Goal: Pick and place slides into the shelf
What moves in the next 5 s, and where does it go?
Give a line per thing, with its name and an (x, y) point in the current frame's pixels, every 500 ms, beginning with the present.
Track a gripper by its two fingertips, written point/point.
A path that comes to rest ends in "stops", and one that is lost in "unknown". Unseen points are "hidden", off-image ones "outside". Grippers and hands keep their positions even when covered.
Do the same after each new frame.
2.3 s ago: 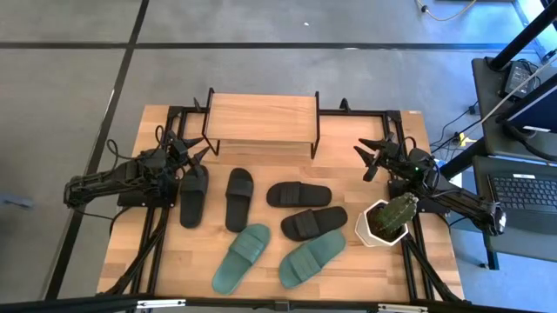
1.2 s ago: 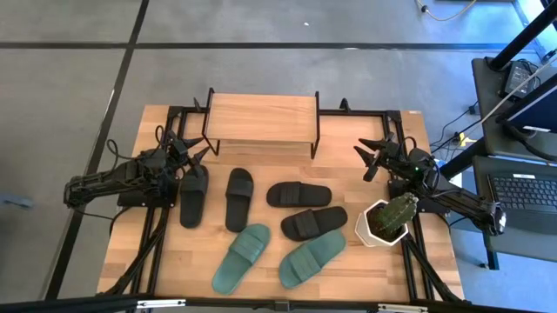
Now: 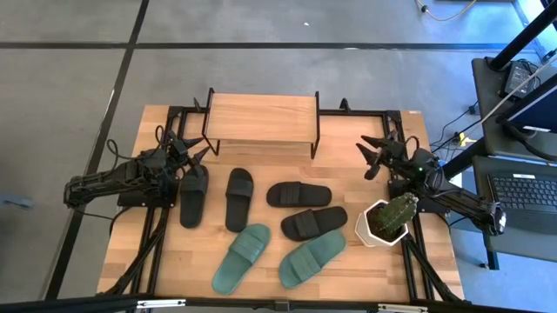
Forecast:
robot's right gripper: (357, 143)/(361, 136) (357, 145)/(360, 136) (335, 134)/(337, 126) (317, 158)/(317, 150) (309, 178)/(308, 171) (310, 185)/(309, 178) (315, 186)/(314, 179) (317, 189)/(317, 182) (320, 195)/(319, 189) stops

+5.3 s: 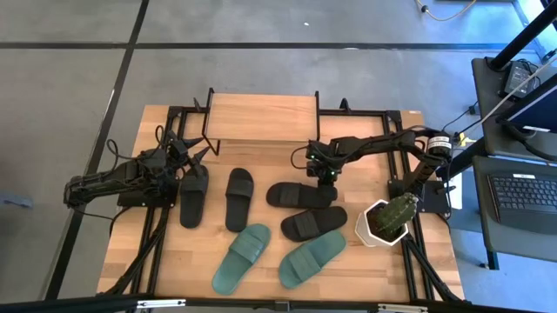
black slide sandal: (298, 196) (293, 189) (289, 187) (286, 186) (287, 167) (292, 134) (297, 111) (297, 113) (301, 113) (303, 115) (301, 118)
robot's right gripper: (318, 192)/(318, 191) (314, 186)/(314, 185) (310, 184)/(310, 183) (310, 190)/(310, 189) (301, 168)/(302, 167) (301, 143)/(302, 142) (310, 129)/(311, 129) (309, 130)/(310, 130) (315, 130)/(317, 130) (314, 130)/(317, 130) (307, 127)/(311, 127)

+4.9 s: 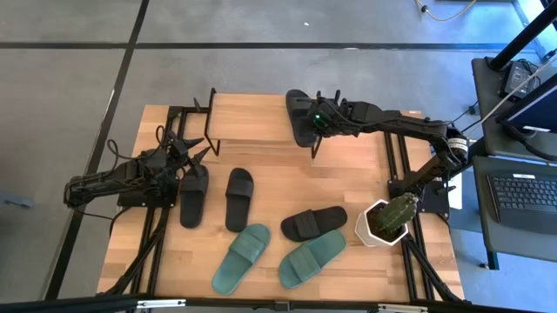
robot's right gripper: (311, 129)/(316, 129) (286, 140)/(289, 137) (283, 195)/(283, 189) (287, 211)/(286, 205) (300, 206)/(300, 201) (302, 208)/(301, 201) (301, 211)/(301, 197) (301, 210)/(300, 197) (314, 209)/(307, 197) (313, 210)/(306, 198) (303, 215)/(297, 203)

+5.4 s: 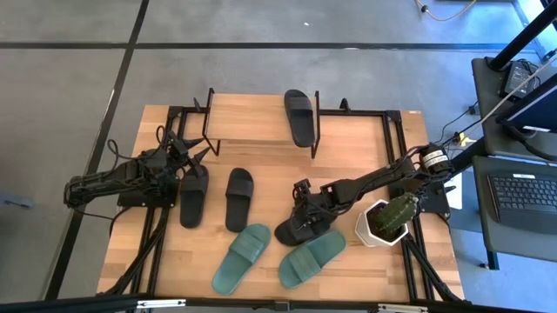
black slide sandal: (305, 224) (304, 223) (303, 221) (300, 221) (297, 221) (278, 191) (265, 150) (268, 109) (264, 116) (269, 115) (274, 114)
robot's right gripper: (301, 215)/(296, 203) (300, 213)/(297, 206) (298, 209)/(298, 209) (298, 209)/(298, 208) (296, 208)/(296, 208) (286, 186)/(286, 186) (279, 142)/(279, 142) (282, 104)/(282, 104) (277, 111)/(277, 111) (286, 112)/(286, 112) (290, 110)/(290, 110)

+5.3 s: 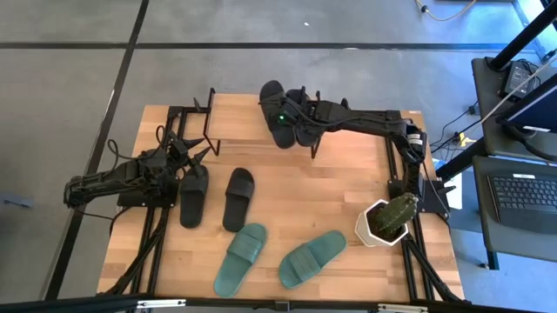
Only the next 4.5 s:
robot's right gripper: (289, 110)/(291, 110) (289, 110)/(291, 110) (289, 110)/(291, 110) (286, 111)/(293, 110) (287, 117)/(293, 114) (295, 119)/(301, 115) (303, 126)/(309, 122) (298, 130)/(304, 126) (292, 135)/(298, 131) (288, 135)/(294, 131)

